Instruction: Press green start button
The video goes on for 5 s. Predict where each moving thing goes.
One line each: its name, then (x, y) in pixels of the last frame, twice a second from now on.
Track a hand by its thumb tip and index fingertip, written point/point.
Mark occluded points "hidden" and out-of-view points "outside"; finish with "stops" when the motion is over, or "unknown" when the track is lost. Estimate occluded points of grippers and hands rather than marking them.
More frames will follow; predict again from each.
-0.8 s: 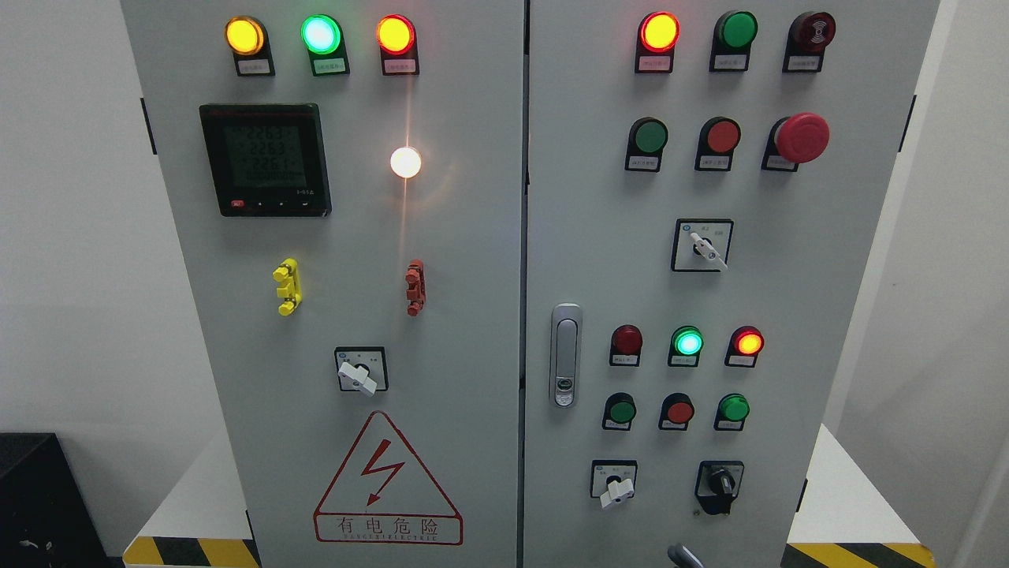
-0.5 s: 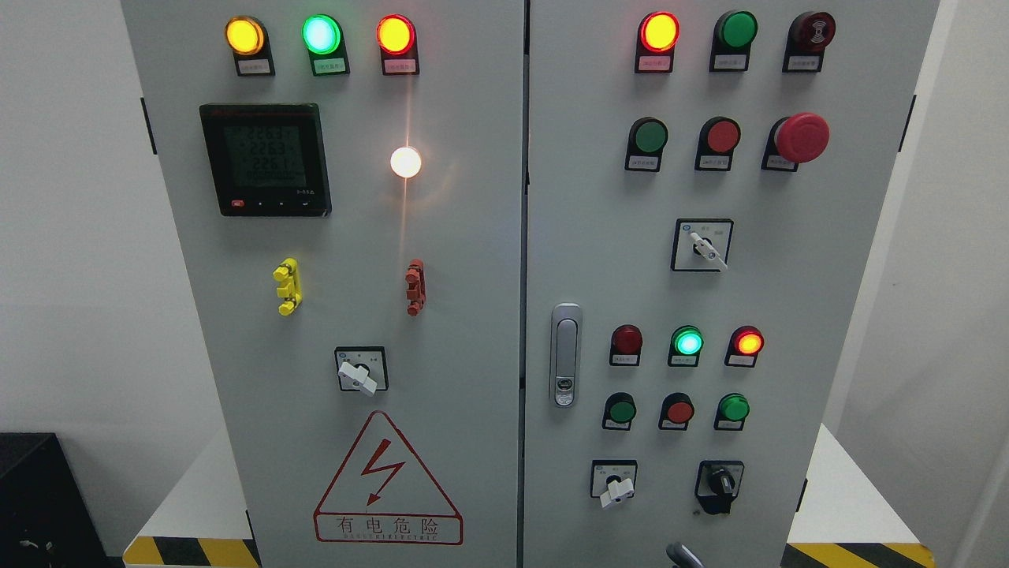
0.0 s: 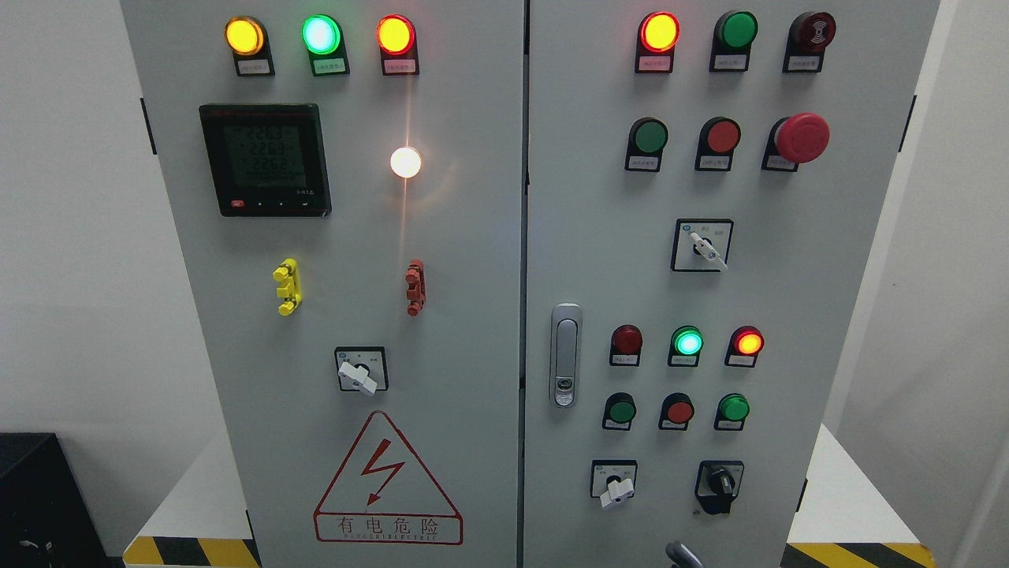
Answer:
right robot hand: (650, 566)/(670, 547) (647, 566)/(686, 528) (640, 566)/(684, 501) (626, 566)/(660, 479) (603, 566)/(642, 457) (593, 548)/(639, 442) (591, 525)/(635, 427) (589, 510)/(629, 417) (587, 504)/(626, 412) stops

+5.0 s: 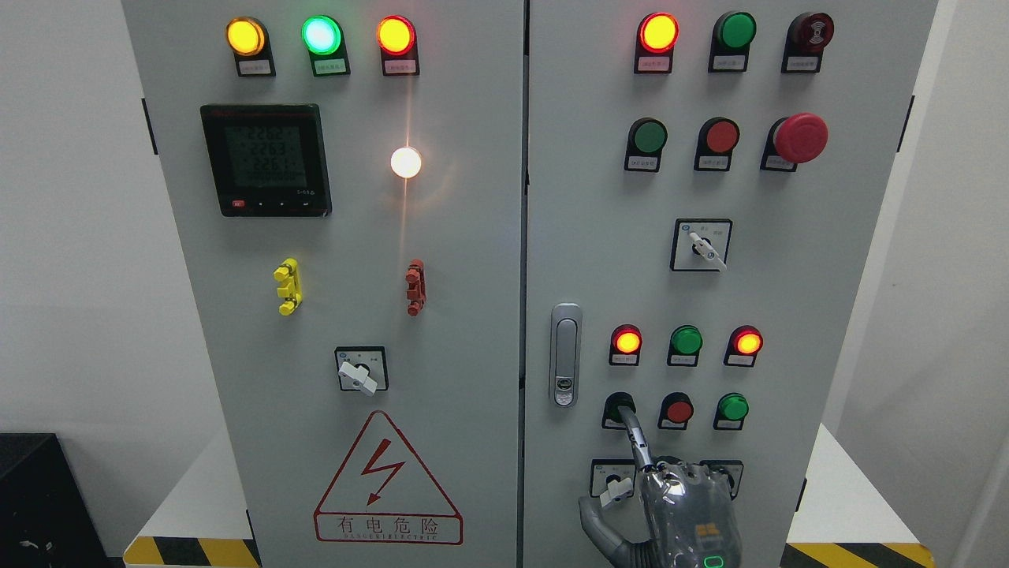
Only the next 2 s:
right robot hand: (585, 500)/(624, 409) (587, 503)/(620, 413) (599, 511)/(634, 424) (622, 530)/(672, 448) (642, 542)/(692, 457)

